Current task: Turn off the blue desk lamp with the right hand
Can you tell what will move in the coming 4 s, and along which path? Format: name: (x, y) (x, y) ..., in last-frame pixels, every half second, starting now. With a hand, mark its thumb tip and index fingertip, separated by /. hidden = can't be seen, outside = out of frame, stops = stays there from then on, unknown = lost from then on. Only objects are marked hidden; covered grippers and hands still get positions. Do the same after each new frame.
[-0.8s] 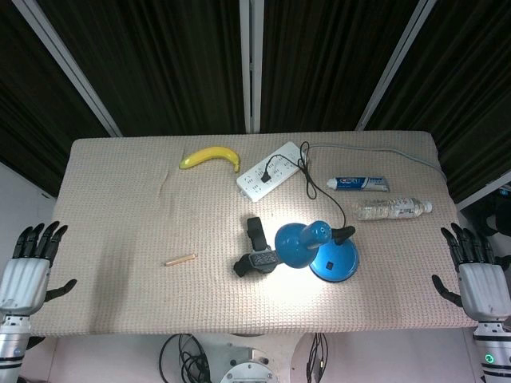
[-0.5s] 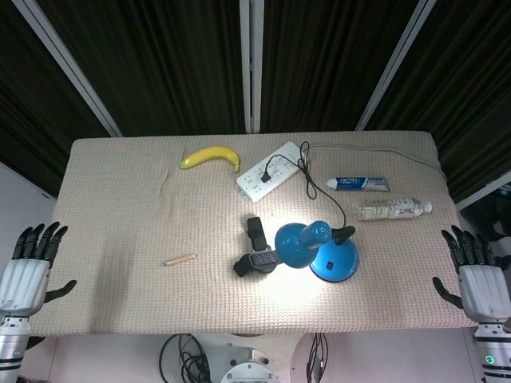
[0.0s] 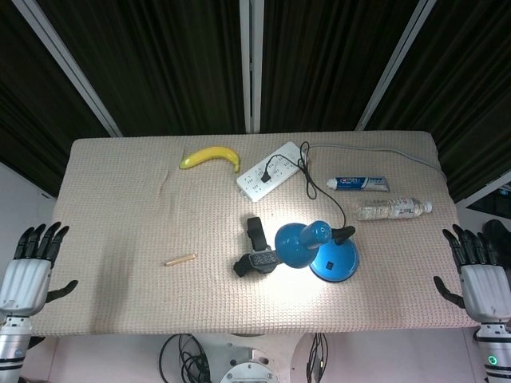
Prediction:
right robot hand: (435, 278)/(444, 231) (406, 287)/(399, 247) (375, 289)/(358, 259) (356, 288)/(336, 263) (352, 288)/(330, 264) (350, 289)/(329, 264) (357, 286)/(336, 260) (399, 276)/(386, 243) (473, 278)/(472, 233)

